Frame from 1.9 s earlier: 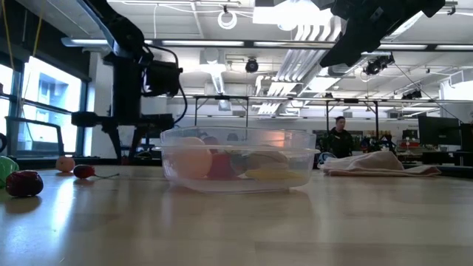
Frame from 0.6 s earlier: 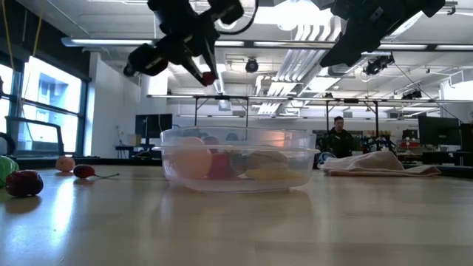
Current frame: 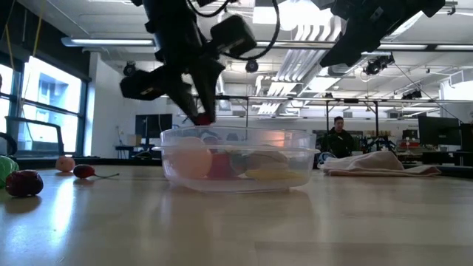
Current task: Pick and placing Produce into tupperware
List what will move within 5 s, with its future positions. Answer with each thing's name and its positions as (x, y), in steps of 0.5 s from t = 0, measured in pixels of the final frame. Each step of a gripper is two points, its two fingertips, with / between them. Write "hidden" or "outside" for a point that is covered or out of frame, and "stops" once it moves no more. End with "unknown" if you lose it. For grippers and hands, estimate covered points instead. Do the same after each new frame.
small red fruit: (202, 120) (190, 126) (193, 130) (196, 134) hidden hidden hidden hidden hidden hidden hidden
robot's left gripper: (206, 113)/(216, 109) (193, 122)/(203, 118) (195, 121)/(205, 118) (197, 121)/(207, 117) (193, 123)/(213, 115) (179, 109)/(200, 101) (84, 65)/(109, 68) (71, 97)/(95, 101) (68, 123)/(92, 125) (57, 144)/(81, 144) (57, 156)/(80, 155)

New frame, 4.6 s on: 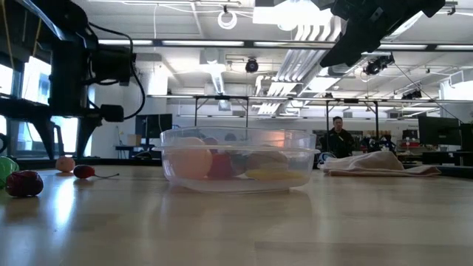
small peach-coloured fruit: (65, 164) (65, 164) (65, 164) (65, 164) (62, 164) (71, 156) (83, 146) (117, 119) (168, 80) (201, 106) (215, 124)
robot's left gripper: (59, 148)/(82, 148) (58, 158)/(81, 157) (57, 160)/(80, 159) (57, 162)/(80, 162) (60, 163)/(73, 162) (60, 163)/(74, 162) (67, 159)/(81, 158) (110, 116)/(123, 113) (163, 83)/(175, 77) (197, 105)/(212, 100) (218, 125)/(235, 118)

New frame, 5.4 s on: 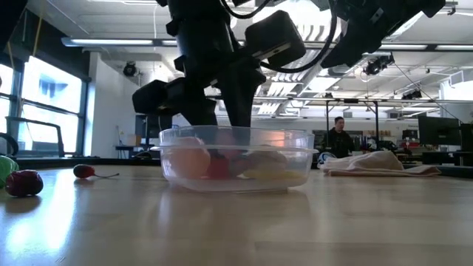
small peach-coloured fruit: (228, 143) (261, 158) (288, 170) stops
robot's left gripper: (223, 143)/(242, 137) (224, 143)/(249, 134) (216, 116)/(240, 108) (150, 46)/(168, 45) (105, 81)/(115, 81) (93, 115)/(91, 114) (94, 115)/(87, 114) (88, 140)/(83, 136) (90, 151)/(85, 150) (98, 150)/(92, 150) (96, 160)/(89, 160)

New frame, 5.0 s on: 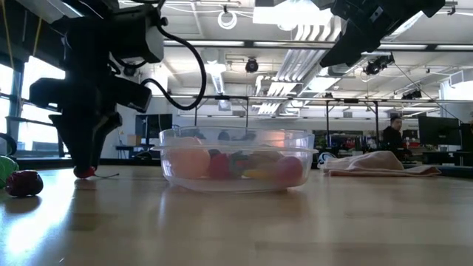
red cherry with long stem: (86, 171) (86, 171) (86, 171) (86, 171) (87, 171) (89, 169) (109, 148) (175, 96) (209, 111) (207, 129) (203, 136)
robot's left gripper: (96, 160)/(89, 160) (95, 165)/(88, 166) (95, 166)/(88, 167) (95, 166)/(88, 167) (96, 166)/(92, 167) (95, 166)/(93, 167) (107, 146)/(104, 146) (177, 86)/(177, 84) (219, 104)/(220, 102) (213, 121)/(213, 120) (209, 129)/(209, 129)

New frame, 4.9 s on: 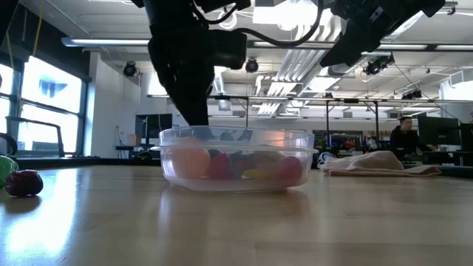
red cherry with long stem: (203, 134) (203, 140) (202, 144) hidden hidden hidden hidden hidden hidden hidden hidden
robot's left gripper: (209, 129)/(209, 128) (208, 130)/(208, 129) (206, 125)/(205, 124) (162, 79)/(162, 76) (73, 89)/(70, 87) outside outside (5, 118)/outside (12, 124)/outside (12, 135)/outside (19, 147)/outside

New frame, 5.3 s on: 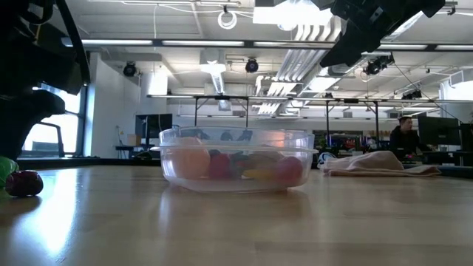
green vegetable: (4, 171) (4, 171) (4, 171) (5, 171) (7, 170) (55, 130) (115, 81) (170, 50) (208, 95) (224, 122) (226, 137)
robot's left gripper: (11, 157)/outside (5, 162)/outside outside outside outside outside (56, 115)/(41, 114) (184, 50)/(182, 45) (227, 96)/(223, 94) (237, 122)/(233, 122) (233, 138)/(227, 139)

